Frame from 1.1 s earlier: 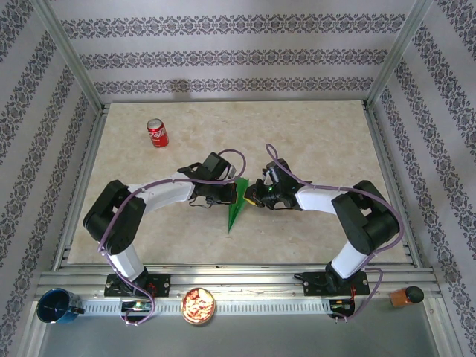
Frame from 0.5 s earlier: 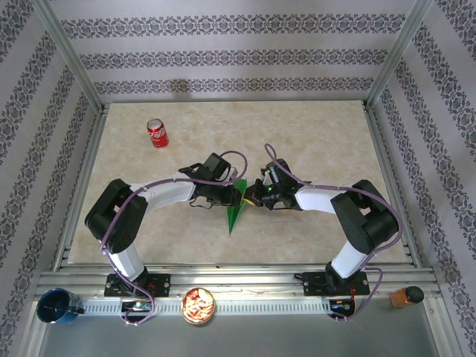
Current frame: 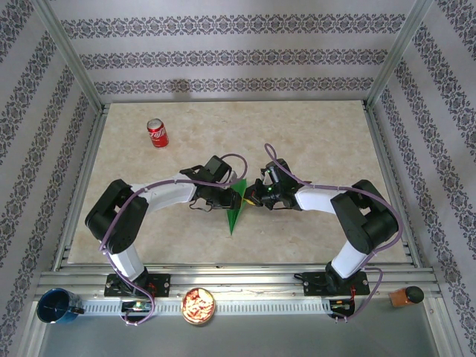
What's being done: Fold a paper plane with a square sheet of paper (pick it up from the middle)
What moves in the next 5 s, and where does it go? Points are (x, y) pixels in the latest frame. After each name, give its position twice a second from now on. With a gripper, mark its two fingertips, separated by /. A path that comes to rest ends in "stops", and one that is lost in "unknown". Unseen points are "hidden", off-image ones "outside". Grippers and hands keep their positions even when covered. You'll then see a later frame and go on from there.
green paper plane: (235, 202) (235, 202) (237, 202) (237, 202) (232, 199) (223, 196) (222, 199) (222, 199) (224, 198) (225, 193) (225, 189)
robot's left gripper: (230, 206)/(238, 206) (229, 211)/(237, 211) (232, 212)/(236, 212) (233, 213)/(236, 213) (231, 209)/(231, 209) (218, 201)/(219, 201) (217, 204)/(219, 205) (216, 206)/(219, 206) (216, 205)/(222, 206) (218, 201)/(227, 201) (219, 187)/(229, 186)
robot's right gripper: (243, 197)/(244, 197) (243, 197)/(243, 197) (243, 197)/(243, 197) (243, 197)/(243, 197) (243, 193)/(249, 198) (254, 191)/(261, 197) (254, 191)/(261, 197) (254, 191)/(261, 197) (254, 192)/(261, 198) (259, 189)/(265, 195) (271, 184)/(280, 190)

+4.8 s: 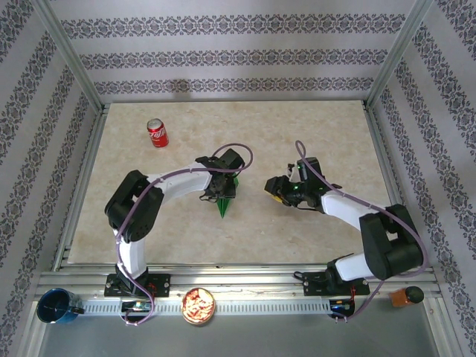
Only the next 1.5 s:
robot's left gripper: (219, 195)/(229, 194) (194, 175)/(213, 175) (132, 183)/(159, 180) (142, 170)/(167, 170)
robot's right gripper: (264, 188)/(271, 194) (292, 167)/(312, 171) (298, 167)/(323, 164) (307, 164)/(332, 164)

